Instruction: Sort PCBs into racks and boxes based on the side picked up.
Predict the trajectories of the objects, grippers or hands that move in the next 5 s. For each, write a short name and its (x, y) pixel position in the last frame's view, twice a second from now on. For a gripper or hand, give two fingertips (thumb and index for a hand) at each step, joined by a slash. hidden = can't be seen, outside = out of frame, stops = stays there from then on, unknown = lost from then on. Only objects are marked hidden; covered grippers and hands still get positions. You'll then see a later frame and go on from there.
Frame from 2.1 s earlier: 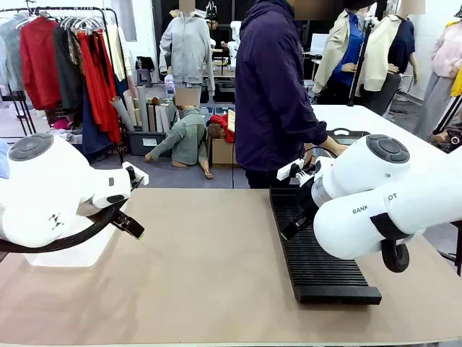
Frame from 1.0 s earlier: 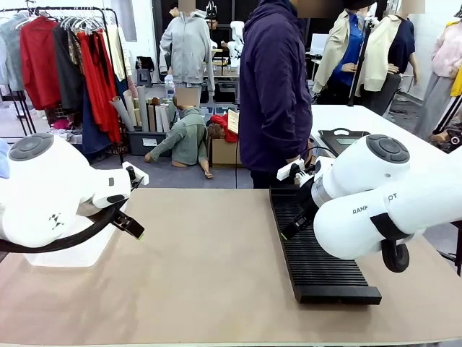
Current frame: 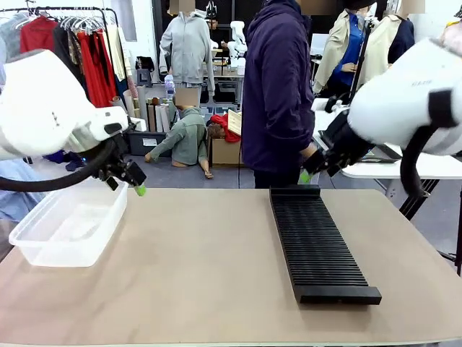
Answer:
black tray: (357, 146) (353, 144) (327, 138) (281, 145) (225, 159) (207, 167) (212, 170) (218, 170) (215, 171) (212, 172) (210, 174)
green circuit board: (366, 154) hidden (325, 144) (262, 149) (205, 161) (188, 169) (195, 167) (202, 156) (205, 154) (203, 163) (201, 169)
green circuit board: hidden hidden (328, 134) (293, 143) (244, 159) (228, 168) (234, 171) (240, 171) (236, 170) (231, 170) (230, 172)
hand on the left: (323, 159)/(322, 168) (363, 154)/(359, 162) (314, 148)/(311, 154) (236, 146)/(235, 152) (190, 152)/(178, 160) (198, 160)/(173, 167) (200, 159)/(181, 164) (203, 148)/(191, 151) (207, 143)/(199, 148) (204, 149)/(196, 153) (202, 154)/(192, 158)
hand on the right: outside (327, 121)/(333, 120) (319, 119)/(327, 121) (297, 127)/(307, 134) (261, 145)/(274, 157) (248, 152)/(259, 165) (254, 155)/(265, 169) (260, 156)/(271, 171) (254, 154)/(266, 168) (249, 153)/(260, 166) (248, 155)/(259, 168)
robot's left gripper: (143, 193)/(118, 187) (131, 149)/(116, 163) (80, 124)/(80, 148) (54, 130)/(58, 155) (57, 136)/(63, 159) (57, 137)/(63, 160) (57, 137)/(63, 160) (57, 137)/(63, 160) (57, 137)/(63, 160) (57, 137)/(63, 160) (63, 139)/(69, 163)
robot's right gripper: (328, 174)/(303, 177) (334, 166)/(319, 156) (364, 161)/(365, 142) (382, 157)/(396, 133) (376, 155)/(390, 131) stops

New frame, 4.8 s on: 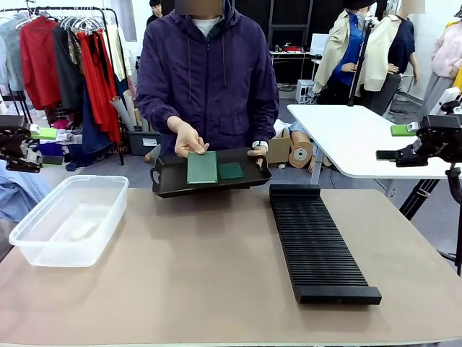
green circuit board: (202, 167) (199, 172) (197, 171) (191, 173) (188, 176) (187, 178) stops
green circuit board: (230, 171) (229, 175) (230, 172) (233, 175) (235, 177) stops
hand on the left: (203, 153)/(193, 156) (200, 157)/(191, 160) (198, 156)/(188, 160) (194, 158)/(184, 162) (191, 161)/(181, 164) (190, 162)/(181, 165) (189, 164)/(180, 166) (188, 165)/(179, 166) (188, 166)/(178, 167) (187, 164)/(176, 167) (186, 162)/(174, 168)
hand on the right: (248, 153)/(260, 166) (247, 158)/(258, 171) (249, 154)/(261, 168) (253, 157)/(264, 172) (256, 158)/(267, 174) stops
robot's left gripper: (57, 137)/(63, 160) (82, 140)/(88, 164) (108, 150)/(113, 173) (124, 152)/(131, 174) (141, 155)/(148, 176) (158, 159)/(165, 180) (176, 165)/(181, 185) (180, 167)/(184, 184) (185, 175)/(186, 181) (186, 178)/(186, 179) (185, 179)/(186, 179)

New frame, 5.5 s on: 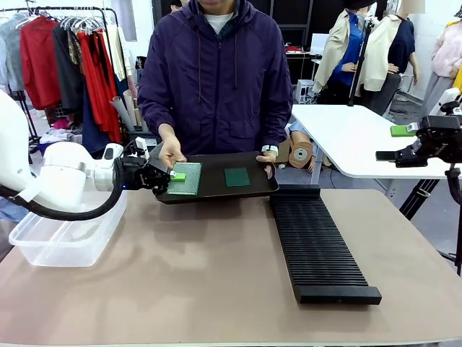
black tray: (217, 177) (212, 175) (208, 175) (206, 174) (208, 171) (210, 170) (212, 171) (213, 169) (212, 168) stops
green circuit board: (184, 179) (184, 179) (184, 179) (184, 179) (168, 171) (140, 173) (109, 182) (85, 185) (81, 192) (85, 203) (89, 213)
green circuit board: (237, 177) (233, 175) (231, 176) (227, 176) (230, 172) (231, 172) (233, 172) (234, 171) (233, 169) stops
hand on the left: (185, 160)/(173, 168) (167, 163)/(160, 168) (162, 163)/(156, 168) (159, 162)/(153, 167) (160, 161)/(153, 165) (162, 164)/(154, 165) stops
hand on the right: (257, 158)/(269, 174) (253, 158)/(264, 172) (250, 158)/(262, 173) (249, 159)/(260, 174) (250, 157)/(261, 171) (252, 157)/(263, 171) (255, 158)/(265, 172) (256, 157)/(266, 171) (246, 156)/(261, 169) (231, 156)/(253, 167) (218, 157)/(246, 166)
robot's left gripper: (186, 179)/(186, 179) (186, 179)/(186, 179) (186, 179)/(186, 179) (185, 179)/(186, 179) (173, 175)/(173, 175) (142, 169)/(142, 170) (109, 185)/(109, 185) (85, 185)/(84, 186) (83, 188)/(82, 188) (87, 200)/(86, 201) (91, 213)/(90, 213)

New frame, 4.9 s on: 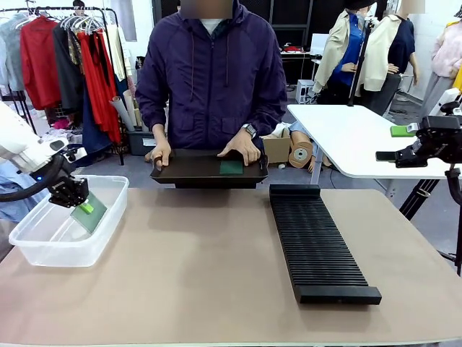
green circuit board: (89, 212) (90, 214) (91, 215) (90, 220) (89, 224) stops
green circuit board: (232, 167) (230, 172) (231, 171) (232, 170) (234, 170) (234, 170) (233, 171) (230, 167) (219, 160) (209, 155) (204, 154)
hand on the right: (218, 155)/(246, 165) (222, 163)/(245, 169) (225, 166)/(245, 167) (228, 164)/(244, 165) (231, 162)/(244, 164) (234, 160)/(244, 163) (232, 161)/(242, 163) (229, 156)/(237, 159) (219, 148)/(228, 153) (210, 142)/(220, 148) (204, 140)/(215, 146)
robot's left gripper: (90, 211)/(90, 211) (92, 215)/(91, 216) (94, 217)/(93, 217) (96, 211)/(88, 215) (91, 198)/(70, 206) (89, 191)/(64, 198) (89, 193)/(65, 200) (98, 176)/(78, 190) (94, 155)/(86, 175) (83, 127)/(86, 153) (83, 125)/(87, 151)

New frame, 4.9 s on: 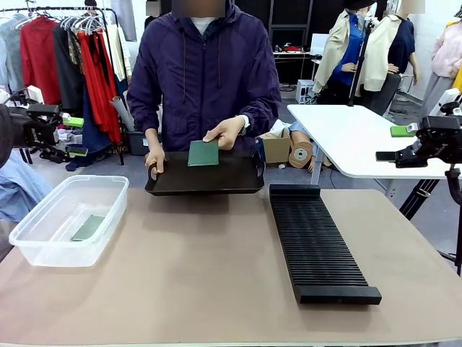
green circuit board: (204, 153) (204, 155) (204, 157) (204, 154) (205, 155) (205, 160) (203, 164) (203, 165) (204, 166) (206, 166) (209, 165)
hand on the right: (204, 140)/(215, 145) (204, 141)/(215, 147) (204, 141)/(215, 148) (204, 139)/(215, 145) (205, 140)/(217, 146) (206, 144)/(217, 149) (204, 148)/(216, 153) (204, 149)/(216, 154) (206, 150)/(217, 155) (208, 149)/(219, 154) (210, 149)/(221, 154)
robot's left gripper: (83, 125)/(87, 151) (83, 125)/(87, 151) (85, 126)/(89, 151) (112, 138)/(116, 159) (130, 140)/(137, 161) (154, 144)/(160, 166) (177, 148)/(182, 170) (192, 150)/(197, 172) (198, 154)/(201, 175) (204, 157)/(206, 173) (208, 161)/(209, 166)

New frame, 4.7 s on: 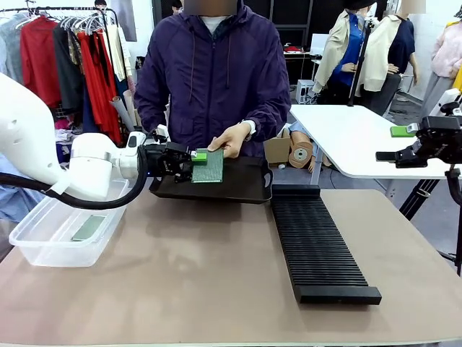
green circuit board: (208, 166) (209, 164) (209, 164) (209, 164) (209, 164) (208, 164) (206, 163) (204, 162) (191, 162) (165, 164) (140, 168)
hand on the right: (209, 149)/(220, 154) (210, 149)/(222, 153) (210, 149)/(222, 153) (216, 149)/(226, 155) (245, 151)/(248, 161) (258, 153)/(258, 166) (260, 157)/(260, 170) (263, 160)/(262, 175) (264, 162)/(262, 176) (268, 165)/(265, 178) (269, 167)/(266, 180)
robot's left gripper: (206, 158)/(208, 169) (208, 163)/(209, 164) (208, 163)/(208, 163) (208, 163)/(208, 163) (208, 163)/(208, 164) (208, 163)/(208, 164) (208, 163)/(208, 164) (207, 162)/(207, 163) (191, 160)/(191, 160) (167, 162)/(167, 162) (139, 166)/(139, 166)

